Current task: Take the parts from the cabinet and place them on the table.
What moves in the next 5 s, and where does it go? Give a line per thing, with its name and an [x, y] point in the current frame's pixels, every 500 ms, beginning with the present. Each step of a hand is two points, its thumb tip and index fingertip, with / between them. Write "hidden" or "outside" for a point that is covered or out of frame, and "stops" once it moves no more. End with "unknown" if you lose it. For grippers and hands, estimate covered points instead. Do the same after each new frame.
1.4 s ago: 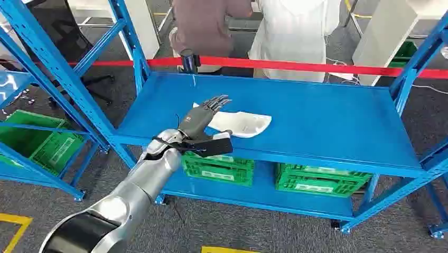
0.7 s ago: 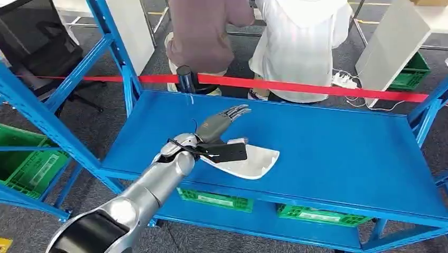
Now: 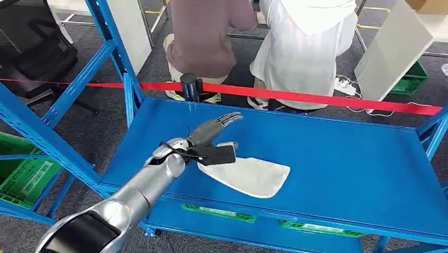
white curved plastic part: [244, 174] [240, 171] [236, 168] [232, 163] [232, 149] [232, 136] [237, 134] [242, 135] [244, 137] [230, 133] [230, 132]
left five-fingered robot hand: [236, 145]/[244, 117] [235, 146]/[243, 116] [234, 147]/[243, 115] [234, 149]/[243, 115] [237, 151]/[245, 118] [239, 153]/[247, 122] [246, 151]/[254, 120] [252, 150]/[261, 117] [254, 148]/[263, 116] [252, 149]/[262, 115] [251, 150]/[257, 118]

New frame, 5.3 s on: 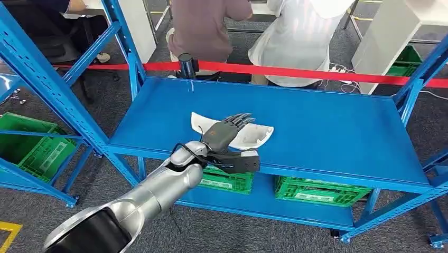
left five-fingered robot hand: [251, 152]/[255, 120] [246, 153]/[249, 122] [242, 155]/[244, 125] [240, 156]/[241, 124] [238, 156]/[239, 124] [237, 157]/[238, 123] [241, 160]/[243, 125] [247, 163]/[251, 128] [254, 166]/[260, 131] [256, 166]/[263, 133] [258, 166]/[264, 133]

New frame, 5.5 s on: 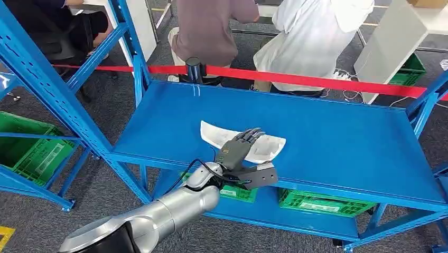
white curved plastic part: [242, 143] [242, 143] [243, 144] [247, 151] [243, 163] [239, 175] [237, 180] stops
left five-fingered robot hand: [260, 166]/[265, 133] [260, 168]/[266, 135] [259, 172]/[266, 139] [266, 169]/[270, 136] [269, 170]/[270, 137] [271, 171]/[270, 138] [272, 170]/[271, 136] [270, 166]/[271, 128] [268, 165]/[272, 127] [261, 165]/[268, 128] [249, 162]/[260, 126]

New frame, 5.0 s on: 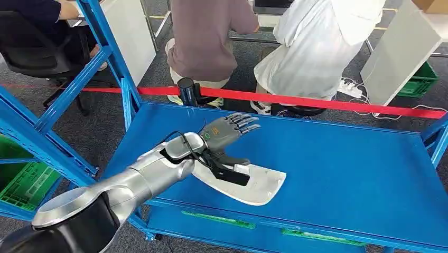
white curved plastic part: [239, 180] [239, 180] [239, 180] [240, 181] [241, 181] [241, 176] [240, 165] [241, 155] [244, 152] stops
left five-fingered robot hand: [249, 162]/[260, 126] [248, 158]/[257, 121] [246, 153]/[254, 117] [246, 148]/[251, 113] [246, 143]/[247, 109] [246, 141]/[245, 107] [247, 143]/[246, 110] [249, 146]/[250, 113] [252, 151]/[255, 118] [250, 157]/[254, 124] [243, 164]/[249, 132]

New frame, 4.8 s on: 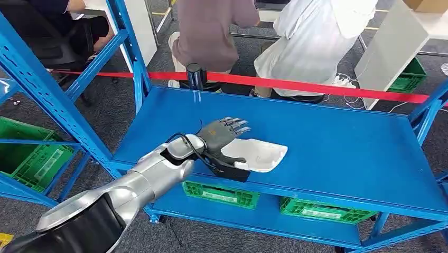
white curved plastic part: [244, 152] [244, 152] [244, 152] [244, 152] [244, 152] [244, 150] [240, 150] [237, 151] [239, 151] [249, 131] [269, 86]
left five-fingered robot hand: [246, 161]/[251, 129] [239, 169]/[247, 137] [237, 176]/[248, 142] [241, 179]/[254, 143] [248, 181]/[261, 143] [249, 173]/[258, 152] [250, 166]/[255, 157] [251, 164]/[256, 154] [252, 163]/[256, 152] [255, 144]/[256, 132] [259, 103]/[254, 87]

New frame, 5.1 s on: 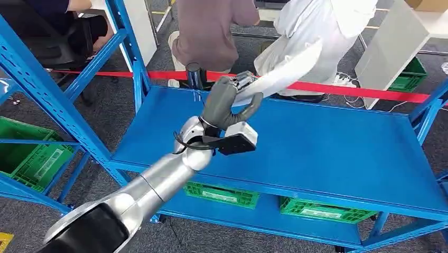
white curved plastic part: [273, 77] [233, 43] [209, 55] [181, 66] [175, 68] [153, 65] [142, 63] [126, 63] [121, 63] [121, 65] [122, 67]
left five-fingered robot hand: [260, 94]/[253, 78] [210, 78]/[192, 63] [186, 93]/[164, 78] [161, 104]/[138, 93] [156, 108]/[133, 98] [139, 106]/[111, 101] [131, 108]/[101, 104] [118, 110]/[86, 109] [114, 112]/[83, 112] [114, 113]/[83, 114] [114, 115]/[83, 116]

